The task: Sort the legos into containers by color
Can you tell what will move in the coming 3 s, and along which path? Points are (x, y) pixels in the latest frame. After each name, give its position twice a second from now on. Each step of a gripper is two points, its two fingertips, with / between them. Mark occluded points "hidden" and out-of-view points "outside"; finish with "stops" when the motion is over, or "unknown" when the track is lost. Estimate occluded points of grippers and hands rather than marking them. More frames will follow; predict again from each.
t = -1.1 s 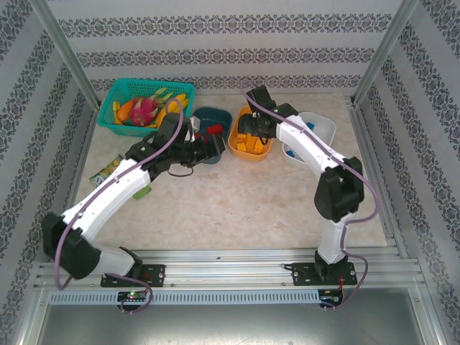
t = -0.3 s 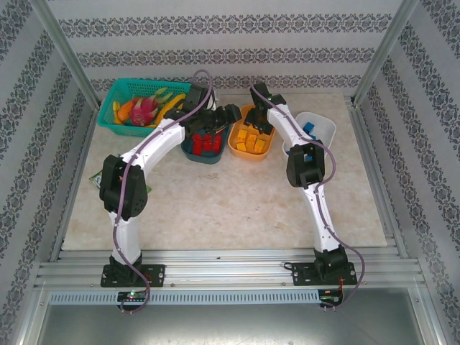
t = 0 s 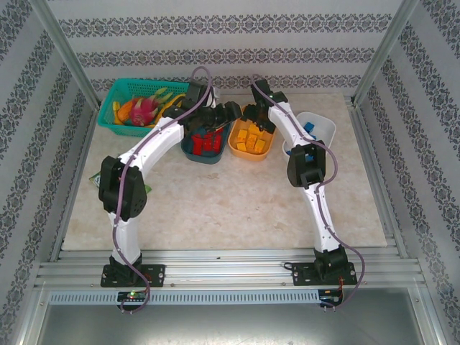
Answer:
robot's left gripper: (225, 123)/(240, 115) (200, 139)/(217, 131) (166, 190)/(188, 182) (116, 177)/(147, 171) (123, 176)/(150, 175) (131, 163)/(156, 161) (133, 163)/(158, 161)
robot's right gripper: (249, 120)/(267, 129) (267, 112)/(291, 123) (282, 188)/(306, 191) (308, 159)/(336, 166) (306, 172)/(332, 176) (301, 157)/(326, 159) (301, 156)/(326, 157)

